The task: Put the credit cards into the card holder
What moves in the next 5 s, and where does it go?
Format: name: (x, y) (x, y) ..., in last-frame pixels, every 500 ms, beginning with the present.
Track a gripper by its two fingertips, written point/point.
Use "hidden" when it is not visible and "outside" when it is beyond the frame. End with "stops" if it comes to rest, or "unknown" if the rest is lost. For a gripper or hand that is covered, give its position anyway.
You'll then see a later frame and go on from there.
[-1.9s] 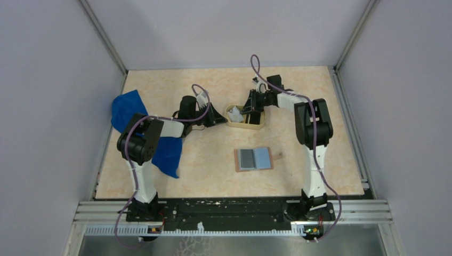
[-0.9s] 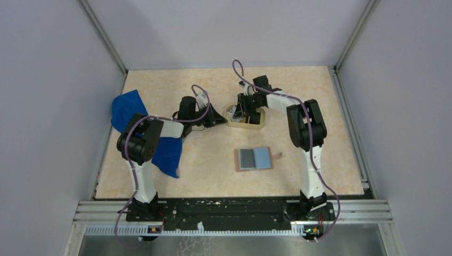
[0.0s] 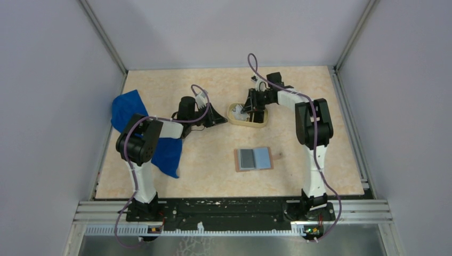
grey card with black stripe: (242, 115) (238, 113) (239, 113) (240, 113) (242, 113) (245, 113) (247, 111) (249, 106) (251, 102) (252, 103) (247, 131)
robot's left gripper: (226, 121)/(227, 120) (226, 121)/(227, 120) (226, 121)/(227, 120) (226, 121)/(227, 120) (226, 121)/(227, 120) (226, 121)/(227, 120) (226, 121)/(227, 121) (224, 122)/(225, 121) (216, 123)/(217, 123) (218, 131)/(221, 139) (229, 143)/(232, 153)
robot's right gripper: (241, 113)/(243, 113) (234, 116)/(237, 116) (235, 117)/(237, 117) (238, 115)/(240, 115) (241, 113)/(243, 114) (243, 112)/(245, 113) (246, 111)/(246, 111) (250, 105)/(250, 105) (252, 99)/(252, 99) (254, 103)/(254, 103) (249, 130)/(249, 130)

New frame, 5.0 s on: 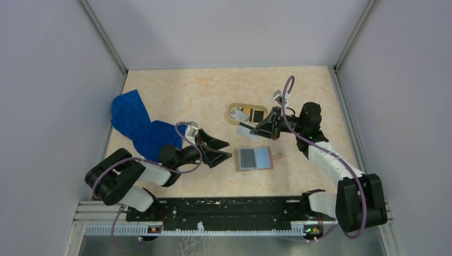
grey card with black stripe: (247, 131) (241, 136) (237, 140) (237, 147) (239, 155) (238, 153) (237, 151) stops
robot's left gripper: (228, 143)/(231, 153) (233, 138)/(236, 147) (235, 140)/(235, 140) (235, 143)/(235, 143) (235, 157)/(235, 157) (237, 158)/(237, 158) (227, 158)/(230, 172) (224, 153)/(226, 170) (236, 153)/(236, 158) stops
robot's right gripper: (249, 130)/(249, 130) (242, 133)/(242, 133) (238, 140)/(238, 140) (242, 145)/(242, 125) (243, 153)/(240, 140) (237, 156)/(236, 151) (236, 152)/(236, 152) (238, 143)/(238, 143) (237, 143)/(237, 143) (238, 144)/(237, 139) (240, 146)/(240, 146)

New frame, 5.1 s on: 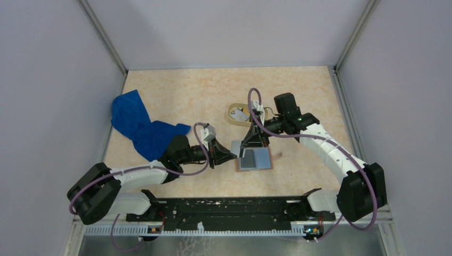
grey card with black stripe: (237, 149) (240, 149) (252, 150) (258, 152) (263, 152) (264, 154) (266, 158) (264, 162) (262, 164) (260, 164) (259, 164)
robot's left gripper: (237, 156)/(237, 156) (236, 154)/(237, 157) (215, 156)/(224, 163) (229, 157)/(241, 158) (236, 158)/(246, 158) (240, 156)/(244, 155) (240, 155)/(244, 154) stops
robot's right gripper: (240, 146)/(240, 146) (240, 145)/(240, 145) (255, 145)/(255, 145) (265, 144)/(265, 144) (265, 148)/(265, 148) (269, 149)/(269, 149) (271, 152)/(271, 152) (270, 158)/(270, 158) (267, 160)/(267, 160) stops

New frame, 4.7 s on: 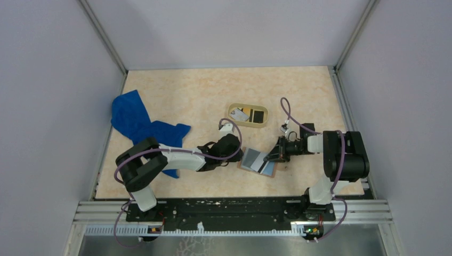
grey card with black stripe: (259, 164) (258, 164) (258, 163) hidden hidden hidden hidden hidden hidden (250, 151) (248, 152)
robot's left gripper: (238, 153)/(242, 153) (238, 153)/(242, 153) (239, 153)/(243, 153) (234, 151)/(242, 152) (259, 164)/(263, 166) (266, 167)/(267, 168) (265, 164)/(266, 164) (257, 158)/(266, 161) (250, 155)/(263, 160) (243, 147)/(252, 151) (229, 141)/(230, 141)
robot's right gripper: (264, 159)/(264, 159) (264, 160)/(264, 160) (262, 159)/(262, 159) (259, 157)/(260, 158) (259, 157)/(260, 158) (259, 157)/(260, 158) (259, 157)/(260, 159) (258, 155)/(261, 157) (263, 151)/(266, 152) (266, 144)/(268, 144) (258, 155)/(258, 155)

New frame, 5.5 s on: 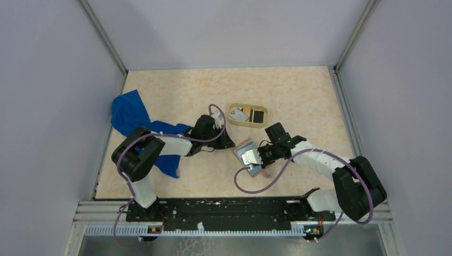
robot's left gripper: (234, 145)/(235, 145) (235, 147)/(236, 147) (235, 148)/(236, 147) (235, 150)/(235, 150) (240, 160)/(240, 160) (237, 155)/(237, 155) (215, 131)/(230, 137) (220, 147)/(232, 152) (226, 154)/(236, 158) (227, 159)/(236, 161) (229, 159)/(241, 159)
robot's right gripper: (255, 160)/(255, 160) (255, 160)/(255, 160) (256, 157)/(255, 155) (255, 152)/(255, 148) (260, 142)/(262, 137) (260, 135)/(265, 128) (254, 130)/(259, 121) (254, 131)/(258, 123) (255, 131)/(260, 123) (258, 136)/(264, 127) (266, 151)/(267, 146)

